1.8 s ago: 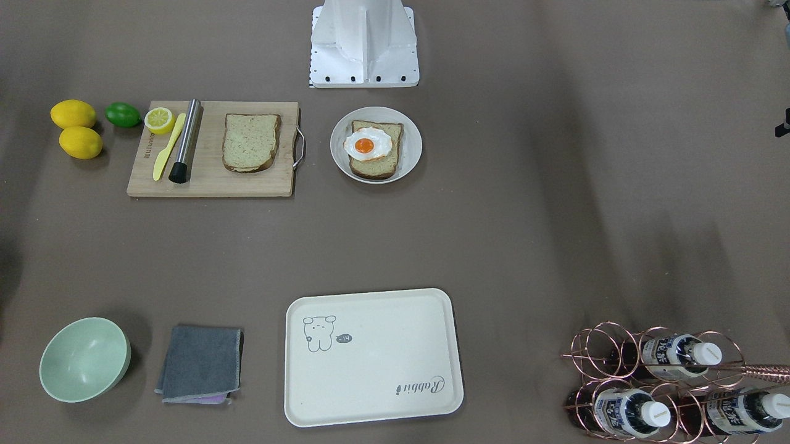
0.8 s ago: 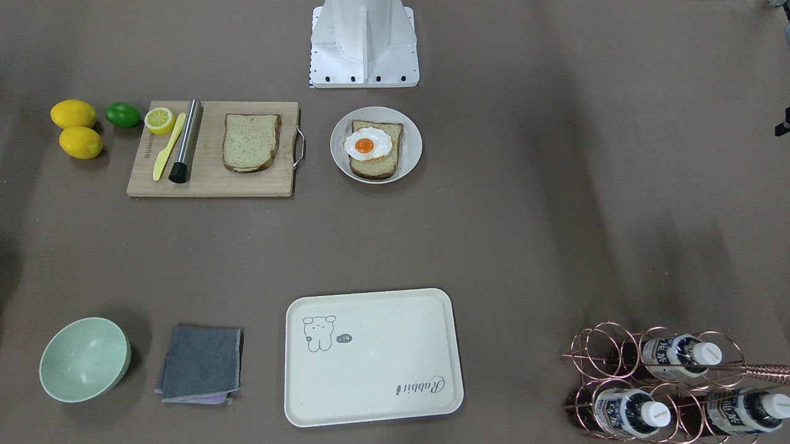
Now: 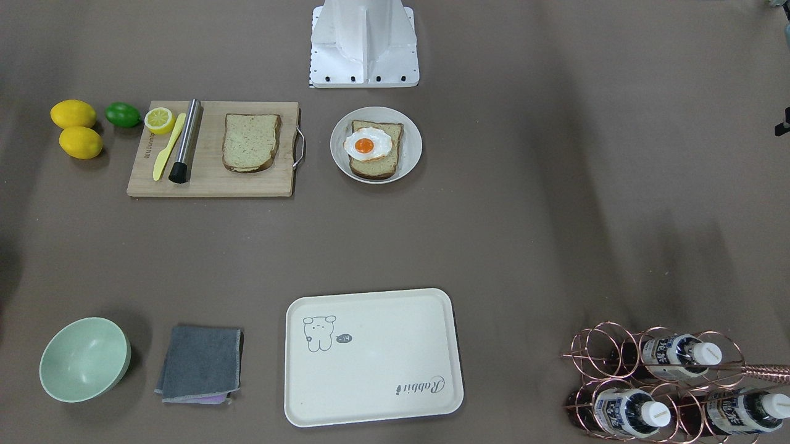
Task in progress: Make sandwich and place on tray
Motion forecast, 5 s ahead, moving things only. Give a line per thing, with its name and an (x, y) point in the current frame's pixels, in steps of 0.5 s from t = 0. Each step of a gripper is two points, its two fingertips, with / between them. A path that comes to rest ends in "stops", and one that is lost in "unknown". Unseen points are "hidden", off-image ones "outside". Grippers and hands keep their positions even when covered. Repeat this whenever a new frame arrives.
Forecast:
robot's left gripper: outside/(777, 131) outside/(776, 131) outside/(778, 140) outside/(776, 144) outside/(746, 156) (672, 184)/(630, 165) (564, 167)/(526, 150) (528, 166)/(490, 149) stops
robot's right gripper: outside outside outside outside outside (40, 176)/outside (154, 151)/(111, 158) (223, 135)/(185, 142) (241, 125)/(207, 132) (241, 124)/(214, 129) (241, 125)/(216, 130)

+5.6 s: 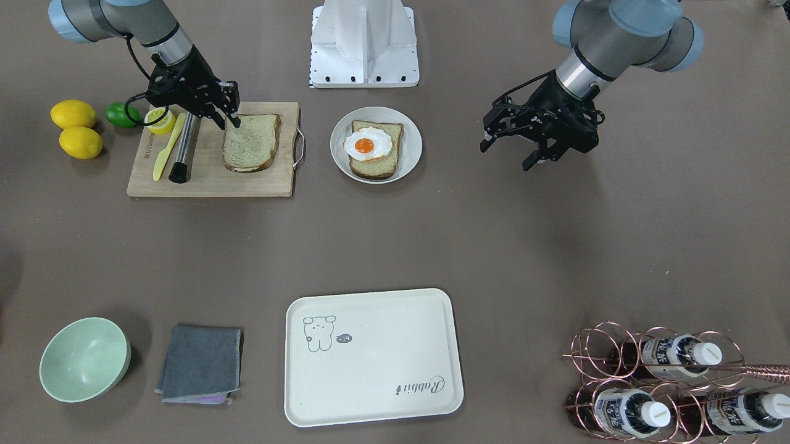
plain bread slice: (251, 142) (252, 138) (253, 135) (290, 132) (332, 130) (366, 129) (370, 133) (374, 136) (378, 139) stops
robot's right gripper: (242, 125)/(223, 129) (239, 125)/(237, 125) (238, 117)/(236, 117) (273, 114)/(271, 115) (331, 109)/(329, 110) (351, 110)/(349, 110) (356, 113)/(354, 113) (359, 116)/(357, 116) (363, 120)/(360, 121) (371, 118)/(347, 125) (322, 139)/(280, 146)

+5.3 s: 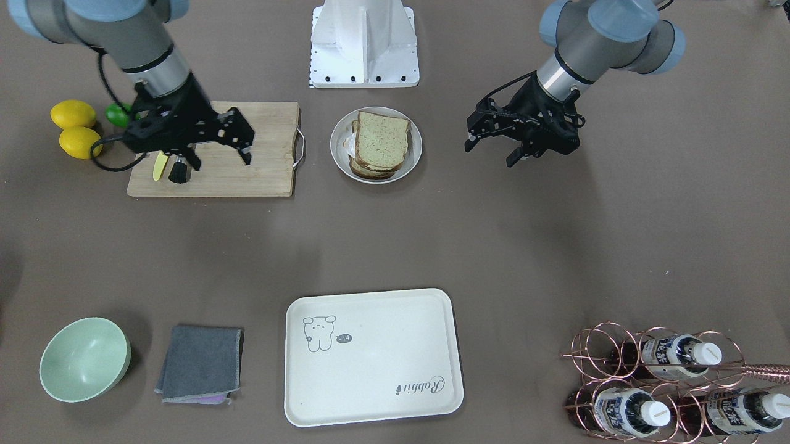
plain bread slice: (381, 141) (381, 141) (381, 141) (381, 141) (381, 141) (381, 141) (379, 141) (375, 143) (374, 171) (373, 213) (371, 269)
round white plate: (375, 144) (375, 144) (375, 144) (375, 144) (375, 144) (375, 144) (374, 145) (370, 147) (369, 176) (369, 217) (367, 272)
bread slice with egg topping: (375, 149) (375, 149) (375, 149) (375, 149) (375, 149) (375, 149) (374, 150) (370, 152) (369, 181) (369, 223) (367, 278)
fried egg: (368, 144) (368, 144) (368, 144) (368, 144) (368, 144) (368, 144) (366, 145) (363, 147) (361, 176) (360, 218) (358, 274)
robot's left gripper: (507, 164)/(469, 150) (464, 154)/(426, 142) (437, 145)/(400, 133) (440, 149)/(410, 141) (433, 148)/(416, 144) (429, 151)/(415, 147) (418, 151)/(416, 150) (415, 151)/(414, 150) (419, 167)/(418, 167) (426, 226)/(425, 226) (429, 299)/(428, 299)
robot's right gripper: (250, 162)/(204, 168) (47, 189)/outside outside outside outside outside outside outside outside stops

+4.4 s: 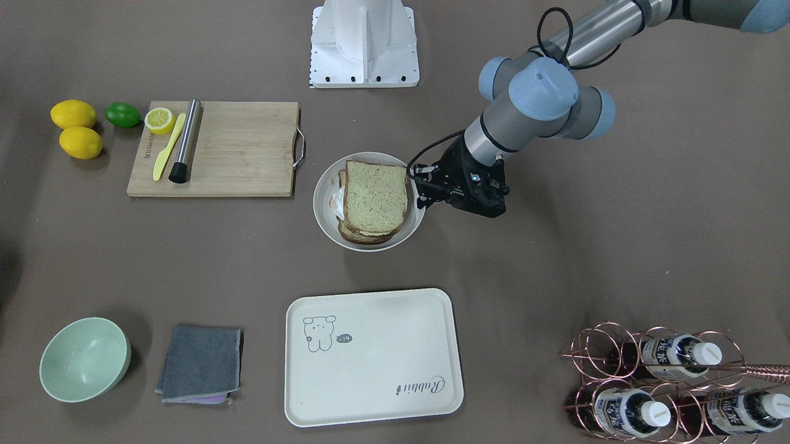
plain bread slice: (374, 197) (372, 254) (370, 310) (368, 366) stops
round white plate: (369, 201) (367, 257) (366, 313) (364, 368) (362, 366) stops
bread slice with egg topping: (369, 207) (367, 263) (366, 318) (364, 373) (362, 371) stops
fried egg: (360, 202) (358, 258) (356, 315) (354, 371) (352, 369) stops
robot's left gripper: (422, 205)/(421, 204) (429, 279)/(428, 279) (431, 339)/(430, 339) (424, 354)/(422, 354) (430, 353)/(401, 352) (459, 320)/(412, 316) (508, 225)/(463, 218) (612, 174)/(567, 164) (744, 161)/(694, 147) outside outside

